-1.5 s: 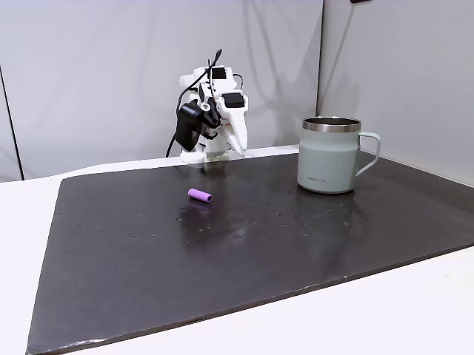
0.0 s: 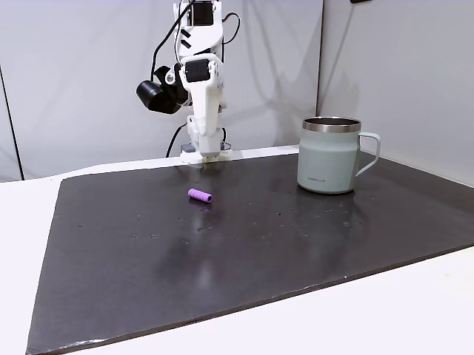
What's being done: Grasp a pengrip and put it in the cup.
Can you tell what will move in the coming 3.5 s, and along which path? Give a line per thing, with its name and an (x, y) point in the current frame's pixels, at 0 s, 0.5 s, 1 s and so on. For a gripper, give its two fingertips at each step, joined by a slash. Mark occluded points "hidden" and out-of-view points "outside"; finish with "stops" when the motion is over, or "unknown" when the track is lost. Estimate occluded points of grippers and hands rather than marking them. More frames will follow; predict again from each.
purple pen grip: (200, 195) (200, 195) (200, 195) (200, 195) (218, 158) (286, 86) (329, 78) (338, 85)
white robot gripper: (204, 136)/(210, 136) (194, 172)/(205, 165) (192, 197)/(206, 186) (191, 201)/(201, 194) (210, 163)/(217, 157) (281, 88)/(278, 82) (329, 80)/(319, 80) (339, 86)/(328, 87)

